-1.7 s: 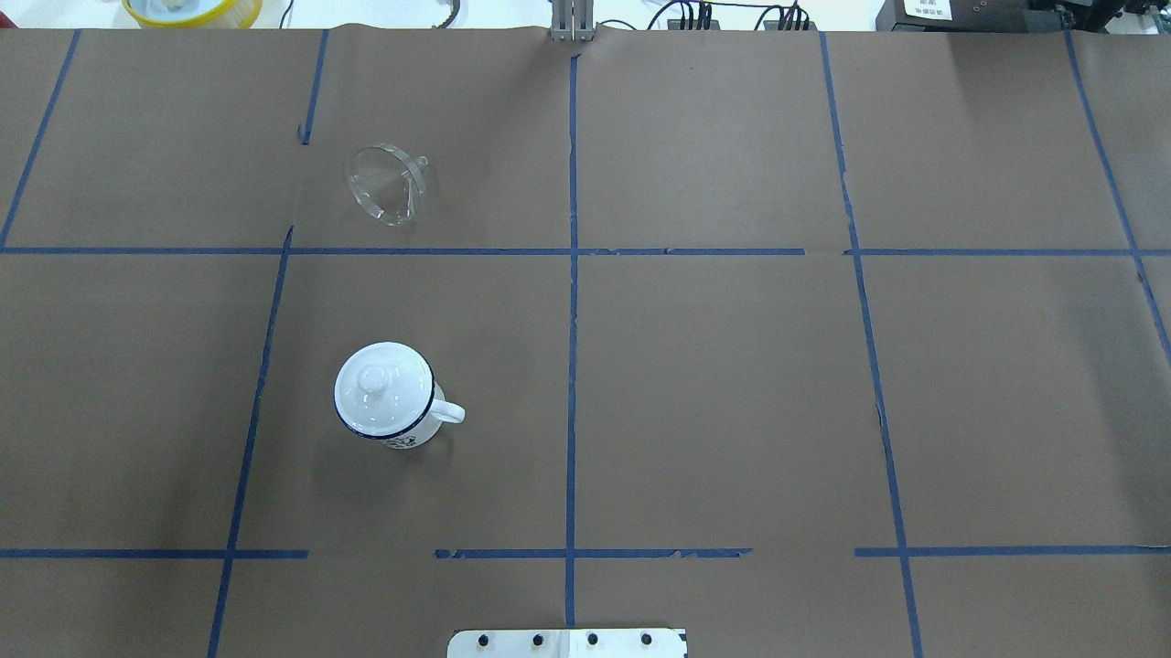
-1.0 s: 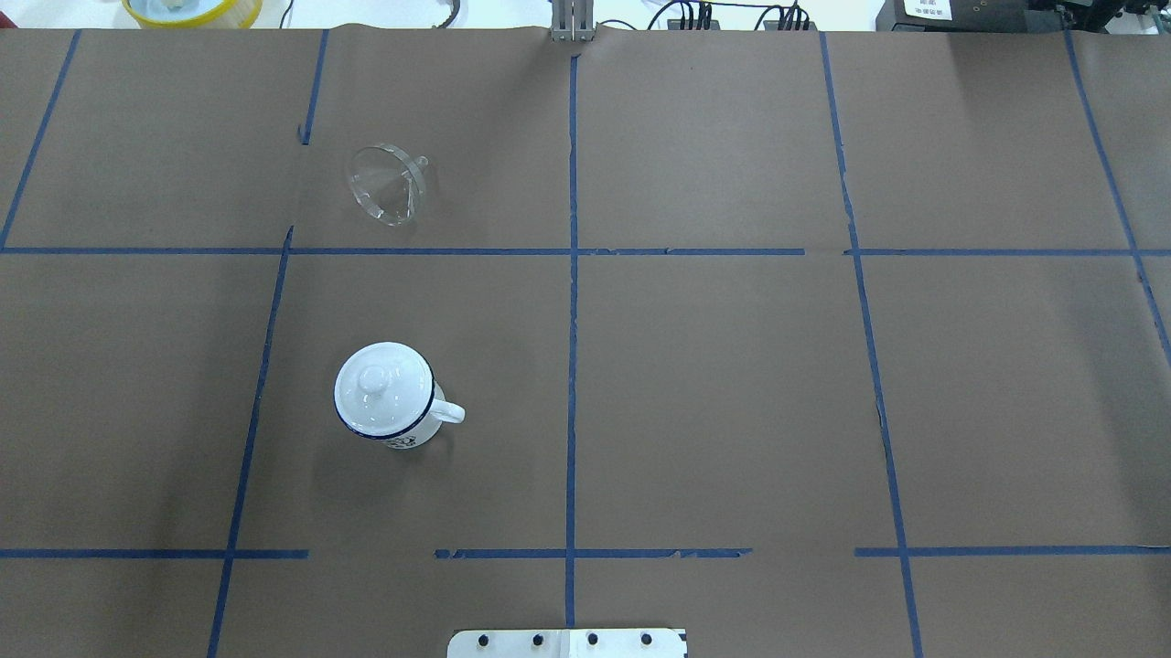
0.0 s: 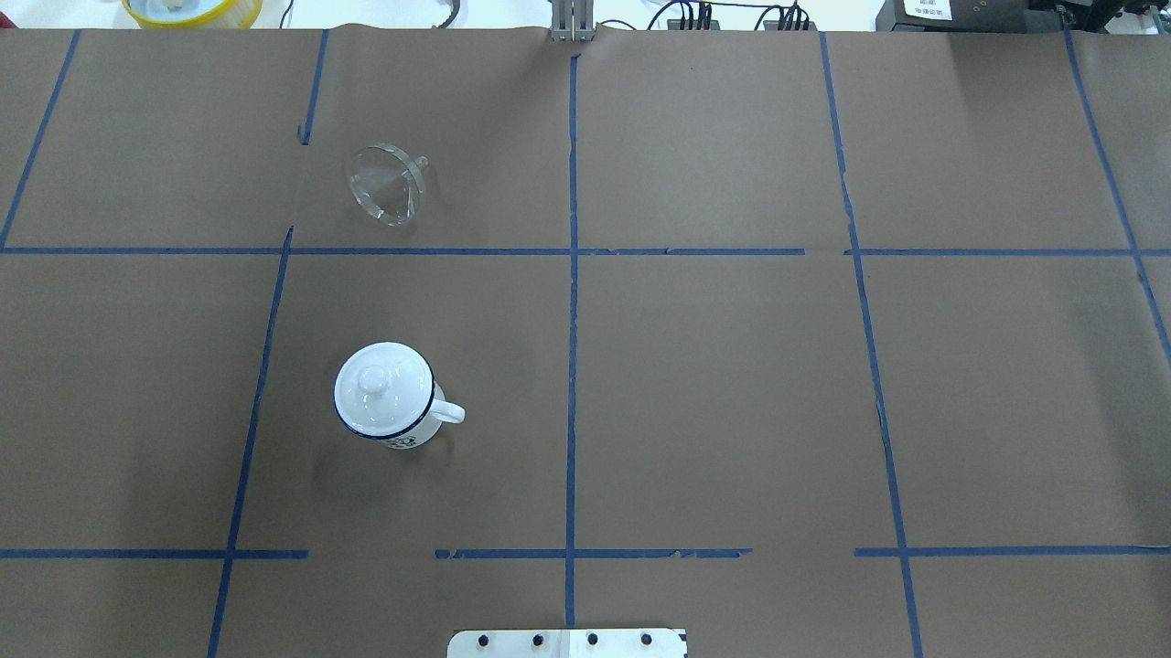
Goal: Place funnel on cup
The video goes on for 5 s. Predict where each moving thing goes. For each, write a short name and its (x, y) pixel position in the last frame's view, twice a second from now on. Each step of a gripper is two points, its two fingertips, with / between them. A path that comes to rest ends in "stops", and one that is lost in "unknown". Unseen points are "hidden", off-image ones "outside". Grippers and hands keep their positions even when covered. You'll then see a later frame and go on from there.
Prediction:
round white lid with knob: (382, 387) (382, 387) (382, 387) (382, 387) (382, 387) (382, 387) (383, 387) (387, 387) (391, 387) (394, 374) (346, 368)
robot's left gripper: outside outside/(75, 212) (221, 309)/(301, 273) (322, 363)/(396, 329) (343, 387)/(405, 360) (348, 390)/(402, 366) (352, 389)/(398, 369) (365, 386)/(393, 373) (373, 383)/(401, 370) (376, 374)/(404, 360) (320, 314)/(350, 297)

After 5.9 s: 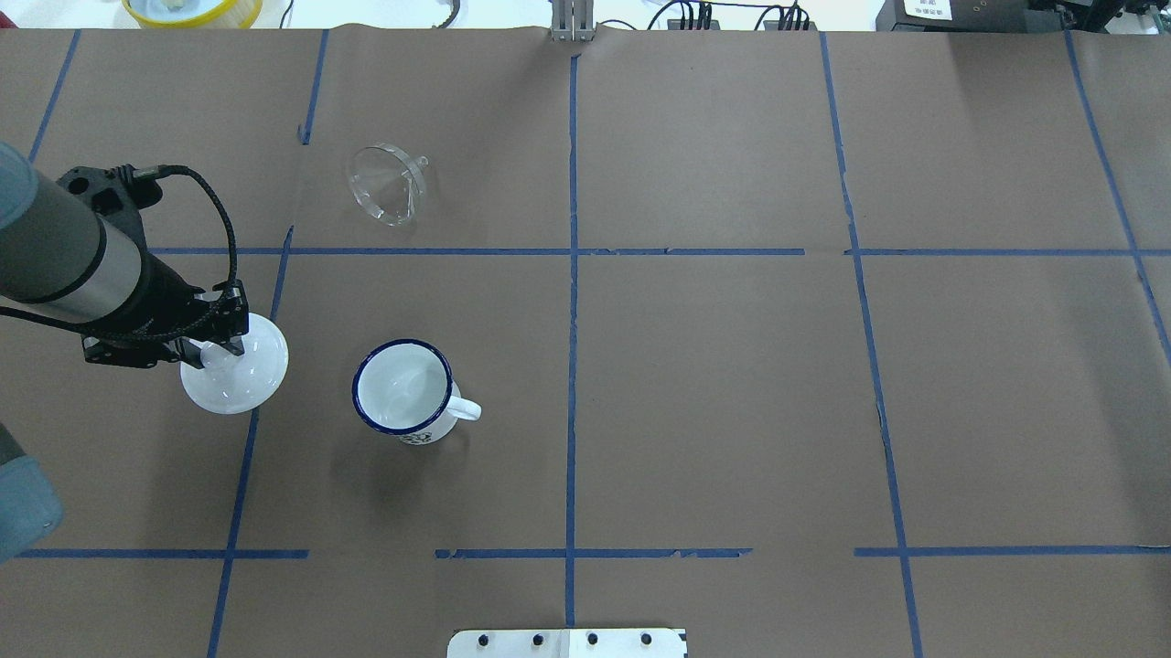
round white lid with knob: (234, 362) (264, 399) (284, 433) (300, 459) stops
robot's left gripper: (208, 362)/(240, 351) (240, 394)/(268, 384) (270, 440)/(298, 430) (279, 455)/(307, 445) (270, 450)/(322, 431) (207, 370)/(281, 334) (261, 268)/(321, 219) (319, 202)/(355, 140) (339, 189)/(362, 123) (354, 191)/(364, 125) (356, 187)/(372, 130)

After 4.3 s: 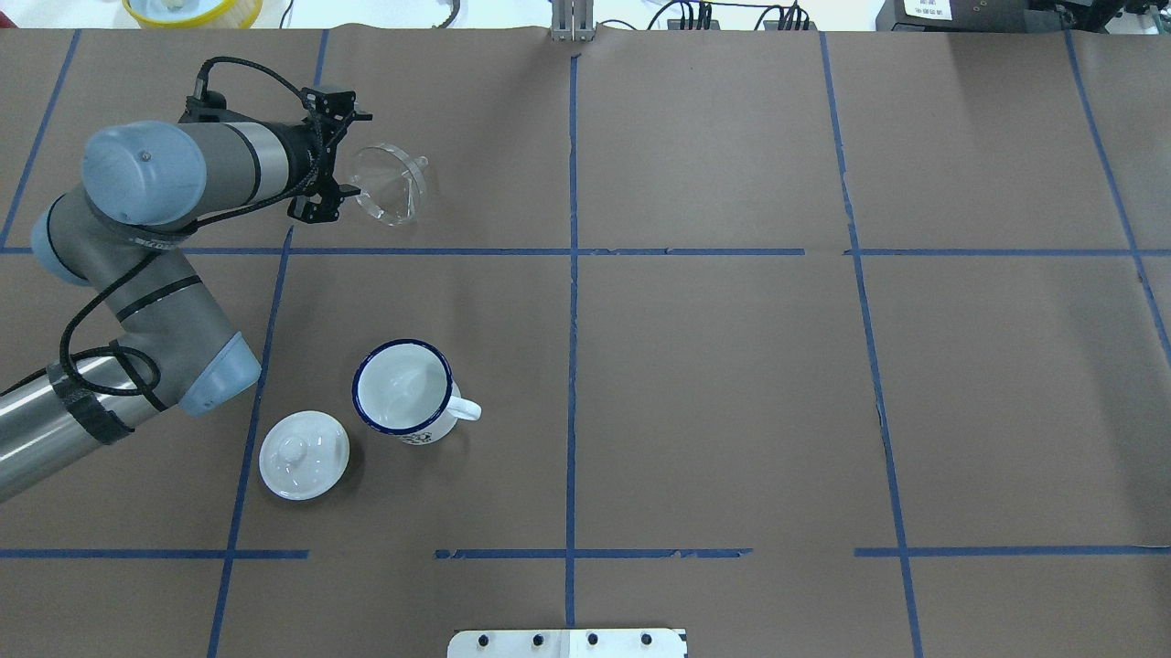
clear funnel: (388, 185) (388, 185) (388, 185) (390, 185) (390, 185) (387, 183) (383, 182) (377, 180) (366, 176) (355, 176) (363, 260)
robot's left gripper: (354, 188)/(365, 121) (355, 188)/(370, 128) (362, 187)/(378, 131) (376, 172)/(388, 120) (378, 163)/(386, 126) (381, 155)/(386, 133) (382, 154)/(385, 137) (383, 134)/(384, 131) (386, 66)/(387, 62) (375, 123)/(376, 119) (388, 252)/(390, 249)

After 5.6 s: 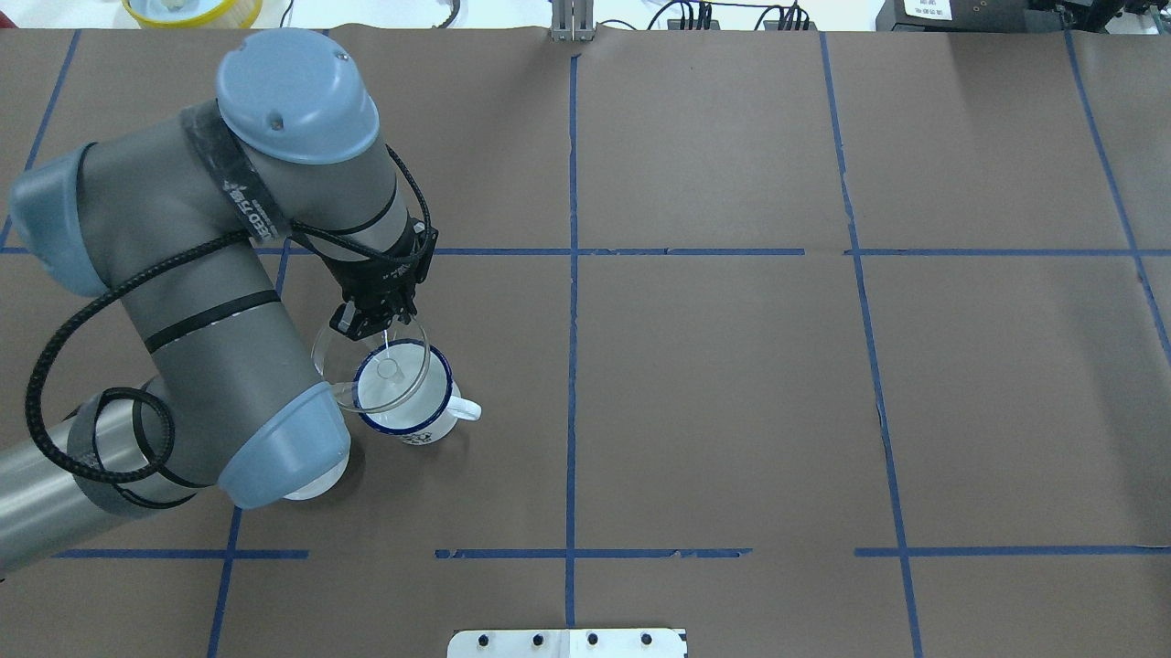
clear funnel: (373, 360) (387, 378) (397, 389) stops
robot's left gripper: (408, 331)/(411, 328) (417, 352)/(419, 349) (423, 358)/(425, 355) (428, 357)/(431, 354) (428, 357)/(431, 354) (428, 357)/(431, 354) (430, 355)/(433, 353) (422, 353)/(437, 342) (361, 302)/(429, 259) (211, 209)/(298, 186) outside/(87, 178)

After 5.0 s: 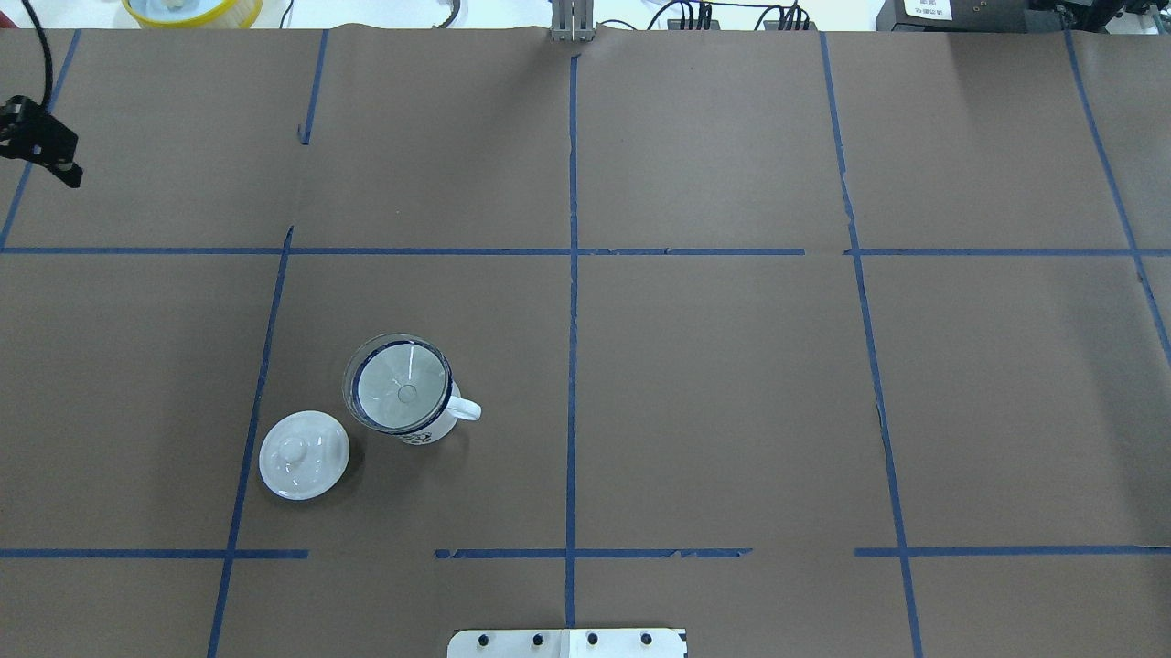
robot's left gripper: outside/(73, 181) outside outside outside stops

